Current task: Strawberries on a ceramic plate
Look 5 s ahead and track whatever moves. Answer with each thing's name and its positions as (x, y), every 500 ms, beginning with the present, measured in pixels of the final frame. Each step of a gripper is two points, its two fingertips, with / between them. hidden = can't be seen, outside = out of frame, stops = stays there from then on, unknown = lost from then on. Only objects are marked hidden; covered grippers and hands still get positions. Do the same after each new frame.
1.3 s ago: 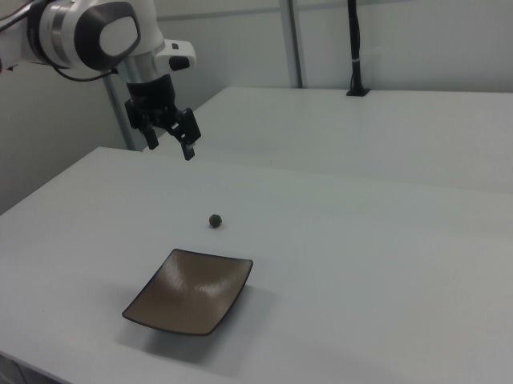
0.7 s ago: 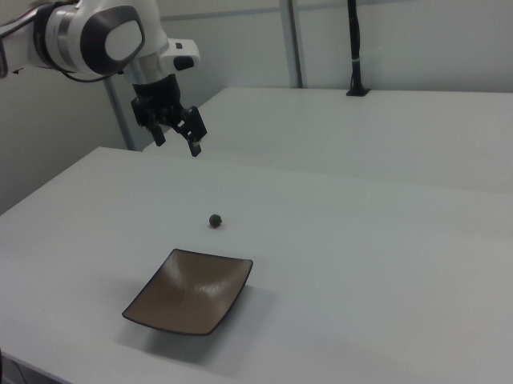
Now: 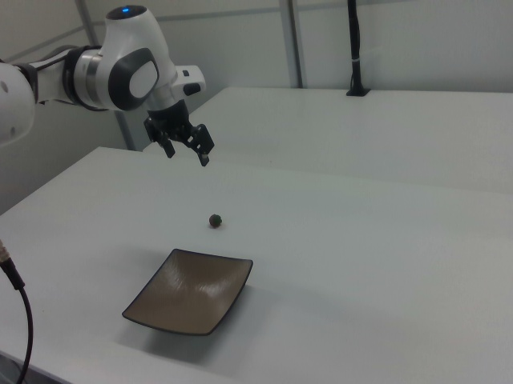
small red and green strawberry: (215, 221) (215, 221) (215, 221) (215, 221) (215, 221) (215, 216) (214, 208) (214, 200) (201, 213) (183, 234) (177, 255)
gripper: (205, 164)/(174, 156) (208, 173)/(178, 166) (216, 194)/(186, 189) (229, 201)/(200, 198) (229, 215)/(200, 213) (226, 223)/(206, 222) (222, 223)/(211, 223) (224, 208)/(212, 207) (209, 202)/(196, 202) (189, 231)/(174, 231) (185, 266)/(169, 266)

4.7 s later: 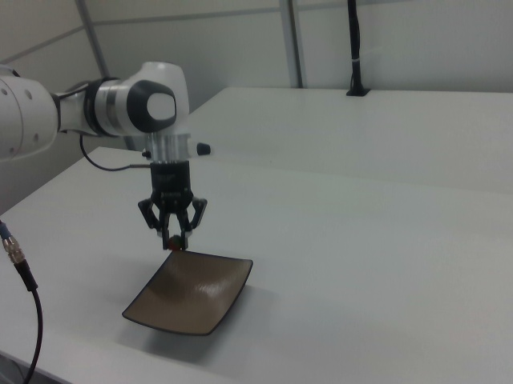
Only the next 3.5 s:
small red and green strawberry: (175, 243) (179, 264) (183, 283) (183, 287) (183, 290) stops
gripper: (185, 247)/(169, 247) (188, 277)/(172, 277) (195, 285)/(174, 285) (205, 263)/(166, 264) (207, 209)/(170, 208) (193, 174)/(156, 171) (177, 155)/(141, 151) (170, 151)/(133, 144)

